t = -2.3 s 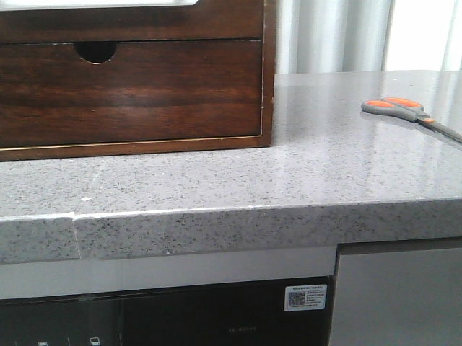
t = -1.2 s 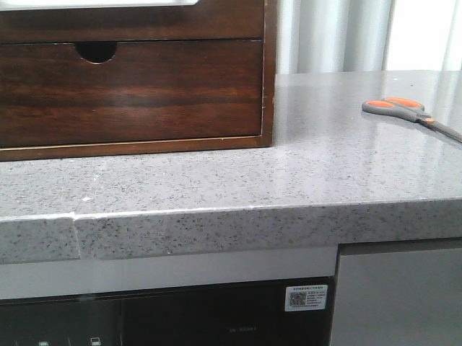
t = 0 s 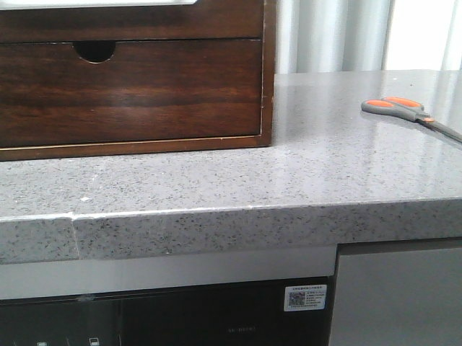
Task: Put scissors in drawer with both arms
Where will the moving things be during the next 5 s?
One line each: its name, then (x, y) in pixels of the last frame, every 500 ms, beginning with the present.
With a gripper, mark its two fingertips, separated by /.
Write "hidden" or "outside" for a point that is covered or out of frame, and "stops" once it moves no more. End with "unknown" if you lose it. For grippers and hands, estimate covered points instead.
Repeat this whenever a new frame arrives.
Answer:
left gripper: outside outside outside outside outside (15, 4)/(8, 0) (36, 11)/(22, 0) (33, 8)/(26, 0) (24, 6)/(21, 0) outside outside

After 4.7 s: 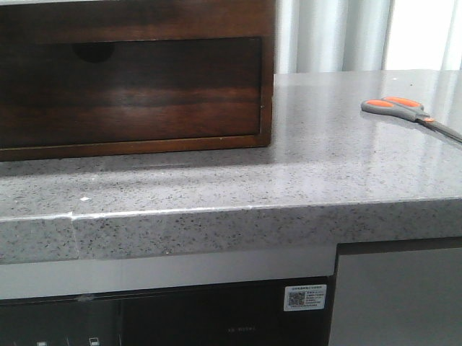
gray and orange scissors: (410, 115) (410, 115) (410, 115) (410, 115) (410, 115) (410, 115) (410, 115) (410, 115) (410, 115) (409, 115) (400, 55)
wooden drawer with white handle: (134, 18) (137, 18) (139, 20) (143, 25) stops
right gripper: outside outside outside outside outside outside (428, 69)/(461, 66) (403, 100)/(444, 98) (396, 119)/(435, 116) (398, 122)/(427, 118) (391, 59)/(412, 62)

